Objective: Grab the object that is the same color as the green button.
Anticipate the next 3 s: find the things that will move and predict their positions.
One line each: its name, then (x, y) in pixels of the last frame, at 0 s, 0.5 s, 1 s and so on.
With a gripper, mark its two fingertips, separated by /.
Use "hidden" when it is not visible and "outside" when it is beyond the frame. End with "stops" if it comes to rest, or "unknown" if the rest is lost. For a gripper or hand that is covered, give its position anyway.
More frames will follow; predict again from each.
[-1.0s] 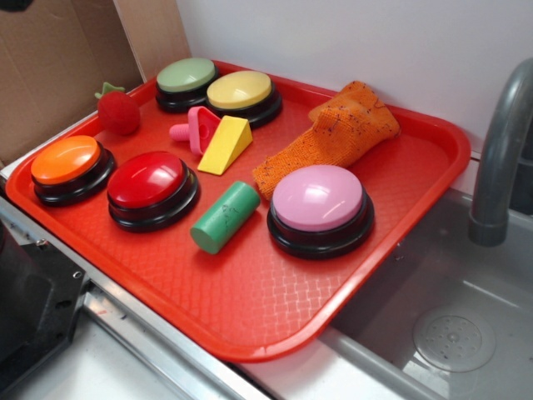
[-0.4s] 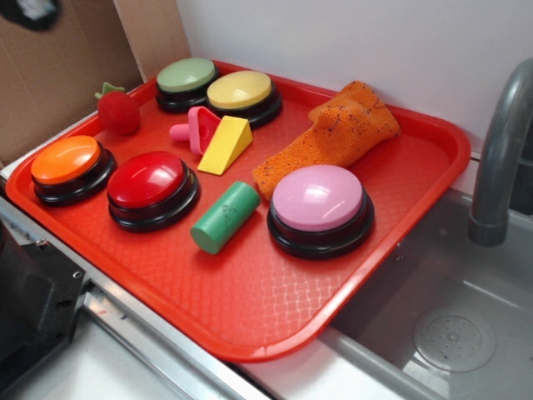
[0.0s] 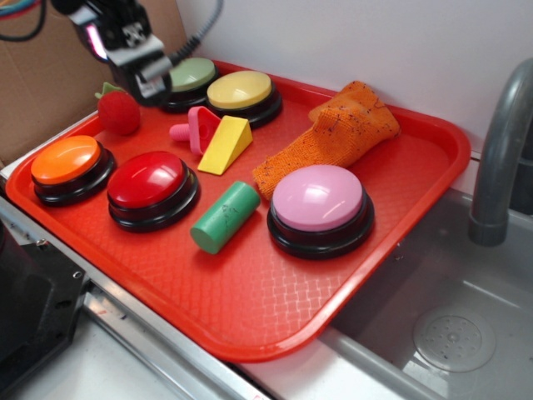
green cylinder block: (226, 217) (226, 217) (226, 217) (226, 217) (228, 217) (228, 201) (224, 140)
robot's right gripper: (119, 56)/(155, 87) (196, 120)/(224, 158) (212, 164)/(235, 206) (223, 195)/(241, 240) (228, 211)/(246, 246) (221, 200)/(245, 232) (215, 140)/(249, 162)

